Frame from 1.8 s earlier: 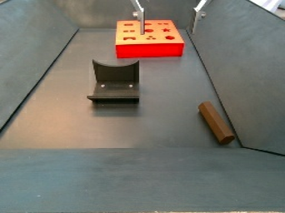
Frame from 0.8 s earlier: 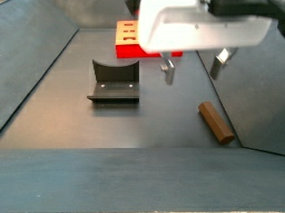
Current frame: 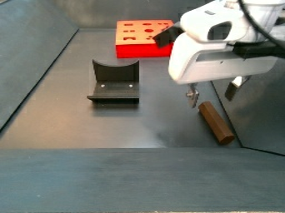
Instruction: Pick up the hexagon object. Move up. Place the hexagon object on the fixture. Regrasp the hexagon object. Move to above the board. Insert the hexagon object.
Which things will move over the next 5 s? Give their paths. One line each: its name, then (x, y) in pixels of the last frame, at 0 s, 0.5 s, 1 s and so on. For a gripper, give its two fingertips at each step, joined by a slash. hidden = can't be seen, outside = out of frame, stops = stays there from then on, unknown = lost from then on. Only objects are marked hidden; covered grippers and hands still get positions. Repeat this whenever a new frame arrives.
brown hexagonal peg: (216, 123) (215, 123) (214, 124) (212, 126) (211, 128) (214, 121) (218, 107) (225, 91) (237, 68) (213, 51) (186, 41)
gripper: (194, 104)/(226, 98) (184, 115)/(214, 107) (176, 122)/(205, 113) (183, 118)/(196, 114) (185, 118)/(198, 114) (186, 110)/(199, 106) (188, 97)/(203, 94) (192, 80)/(207, 77) (198, 58)/(215, 55) (185, 41)/(203, 40) (166, 34)/(184, 33)

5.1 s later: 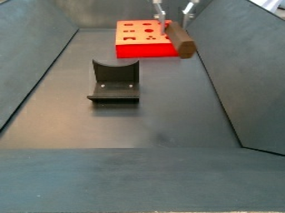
brown hexagonal peg: (181, 40) (160, 37) (145, 36) (133, 39) (127, 51) (121, 62) (118, 69) (117, 76) stops
gripper: (163, 33)/(180, 33) (147, 30)/(164, 30) (132, 23)/(149, 24) (119, 20)/(136, 21) (107, 18)/(124, 19) (108, 39)/(124, 39) (108, 57)/(122, 57) (107, 57)/(122, 57) (95, 46)/(129, 46) (91, 17)/(128, 16) (93, 6)/(129, 3)

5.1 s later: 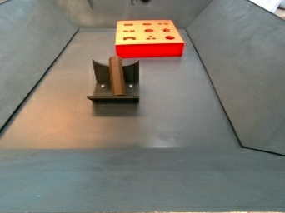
brown hexagonal peg: (117, 76) (117, 76) (117, 76) (117, 76) (117, 76) (117, 76) (117, 76) (117, 76) (117, 76) (117, 75) (118, 66)
gripper: (94, 5)/(130, 2) (93, 8)/(130, 4) (93, 10)/(130, 5) (93, 9)/(132, 5) (93, 7)/(133, 5) (92, 5)/(133, 3) (97, 30)/(135, 27) (100, 53)/(135, 50) (102, 71)/(134, 69) (101, 72)/(133, 70) (111, 64)/(126, 63)

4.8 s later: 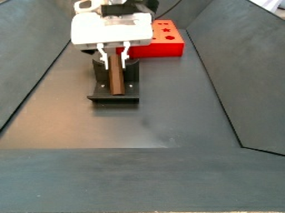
brown hexagonal peg: (117, 75) (119, 53) (122, 27) (125, 6) hidden hidden hidden hidden (174, 2) (176, 6) (174, 14)
gripper: (110, 70)/(125, 69) (112, 50)/(128, 49) (113, 22)/(131, 21) outside outside outside outside outside outside (171, 2)/(183, 2) (167, 9)/(179, 10)

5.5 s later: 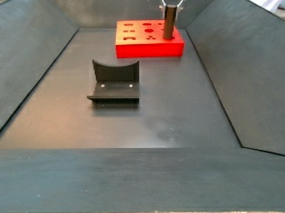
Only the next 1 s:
brown hexagonal peg: (170, 22) (172, 23) (175, 24)
gripper: (164, 17)/(175, 18) (165, 17)/(176, 18) (169, 20)/(180, 21)

